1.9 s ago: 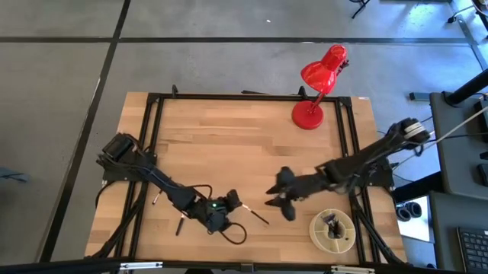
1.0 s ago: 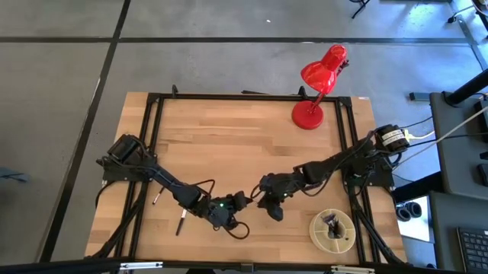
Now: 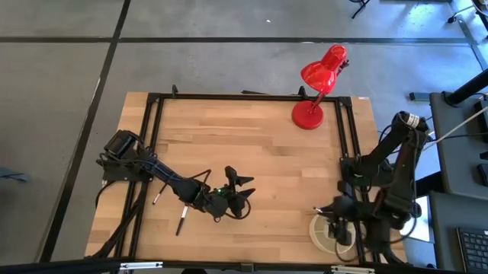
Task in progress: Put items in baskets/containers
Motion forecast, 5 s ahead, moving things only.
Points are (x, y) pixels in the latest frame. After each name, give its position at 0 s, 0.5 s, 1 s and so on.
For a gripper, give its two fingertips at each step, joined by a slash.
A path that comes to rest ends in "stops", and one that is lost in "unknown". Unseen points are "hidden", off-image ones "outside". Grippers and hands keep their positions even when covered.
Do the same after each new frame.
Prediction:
thin makeup brush: (324, 214) (331, 221) (334, 224) stops
thin makeup brush: (160, 193) (160, 193) (160, 193) (160, 193) (160, 193) (160, 193) hidden hidden hidden hidden (252, 191)
robot's left gripper: (254, 178)/(255, 188) (252, 176)/(253, 186) (250, 176)/(251, 186) (251, 178)/(251, 188) (225, 190)/(225, 201) (168, 175)/(173, 183) (154, 191)/(159, 198) (156, 196)/(159, 201) (169, 193)/(169, 194) (209, 188)/(209, 188) (249, 182)/(248, 182)
robot's right gripper: (317, 212)/(317, 211) (328, 221)/(328, 219) (324, 232)/(324, 229) (326, 233)/(326, 226) (316, 210)/(317, 201) (301, 197)/(304, 189) (300, 197)/(303, 188) (299, 197)/(302, 188) (295, 192)/(299, 183) (267, 196)/(269, 189) (259, 187)/(261, 181)

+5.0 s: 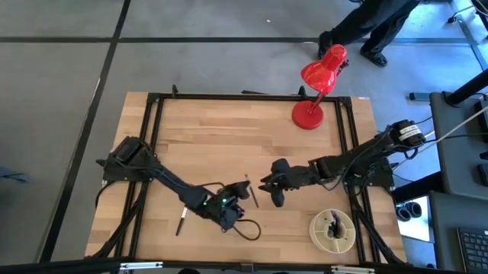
thin makeup brush: (252, 191) hidden hidden hidden hidden (221, 175) (223, 176) (218, 176) (218, 176) (223, 179) (215, 174)
robot's left gripper: (249, 182)/(248, 182) (258, 176)/(258, 176) (254, 168)/(254, 168) (247, 155)/(247, 155) (227, 160)/(229, 164) (219, 154)/(224, 161) (221, 164)/(224, 167) (227, 168)/(227, 168) (233, 160)/(233, 160) (228, 166)/(231, 172) (228, 168)/(228, 168)
robot's right gripper: (259, 187)/(261, 181) (252, 188)/(253, 183) (254, 184)/(257, 179) (265, 176)/(269, 171) (266, 179)/(270, 174) (267, 182)/(270, 177) stops

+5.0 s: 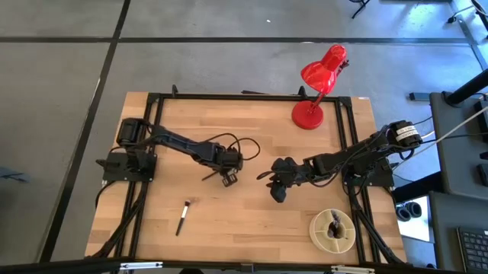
thin makeup brush: (214, 174) (235, 169) (249, 165) (247, 166) (245, 166) (244, 164) (268, 168) (321, 203) (333, 221) stops
robot's left gripper: (228, 167)/(228, 167) (252, 155)/(252, 155) (250, 151)/(250, 152) (247, 153)/(247, 153) (248, 155)/(248, 156) (248, 154)/(248, 154) (248, 154)/(249, 159) (247, 148)/(249, 156) (248, 150)/(250, 157) (248, 154)/(249, 162) (204, 180)/(205, 188)
robot's right gripper: (266, 186)/(269, 180) (255, 188)/(257, 181) (254, 180)/(257, 173) (244, 177)/(246, 170) (244, 167)/(246, 159) (243, 163)/(243, 161) (260, 165)/(260, 164) (316, 202)/(316, 201) (330, 227)/(330, 225) (330, 236)/(328, 227) (324, 227)/(322, 218)

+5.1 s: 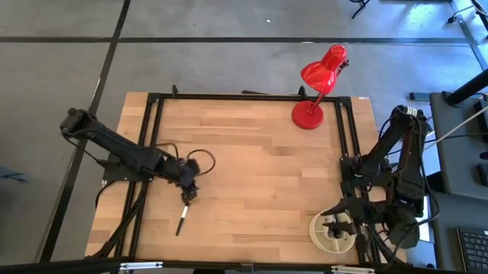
thick black and silver makeup brush: (182, 218) (182, 218) (181, 222) (181, 222) (178, 219) (213, 208) (238, 206) (245, 212) (248, 204) (251, 202) (268, 198)
robot's left gripper: (197, 182)/(199, 189) (182, 198)/(187, 203) (185, 200)/(188, 204) (188, 202)/(191, 207) (185, 207)/(187, 210) (216, 183)/(217, 183) (245, 200)/(245, 201) (249, 205)/(249, 206) (250, 196)/(250, 197) (250, 196)/(250, 196) (250, 191)/(250, 195)
robot's right gripper: (323, 225)/(321, 216) (313, 222)/(312, 214) (313, 221)/(312, 213) (313, 221)/(312, 213) (311, 223)/(311, 215) (300, 208)/(301, 201) (249, 209)/(253, 195) (244, 207)/(247, 196) (254, 208)/(256, 198) (242, 205)/(244, 196) (258, 196)/(258, 193)

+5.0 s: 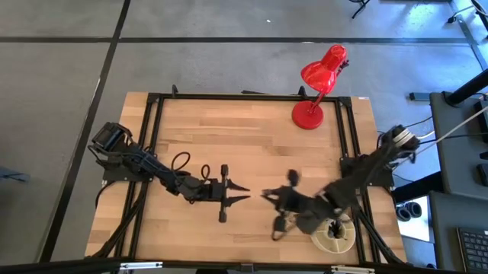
thick black and silver makeup brush: (268, 198) (326, 212) (333, 225) hidden hidden (335, 225) stops
robot's left gripper: (250, 191)/(250, 195) (249, 182)/(250, 192) (249, 183)/(250, 192) (249, 183)/(250, 191) (238, 165)/(239, 174) (239, 145)/(240, 153) (210, 129)/(211, 136) (200, 125)/(202, 132) (198, 128)/(200, 135) (193, 130)/(195, 137) (189, 131)/(191, 138)
robot's right gripper: (258, 196)/(258, 193) (316, 210)/(317, 207) (329, 227)/(329, 224) (323, 228)/(328, 212) (288, 171)/(295, 162) (250, 166)/(250, 163) (287, 148)/(287, 148) (298, 152)/(298, 152) (303, 157)/(303, 157) stops

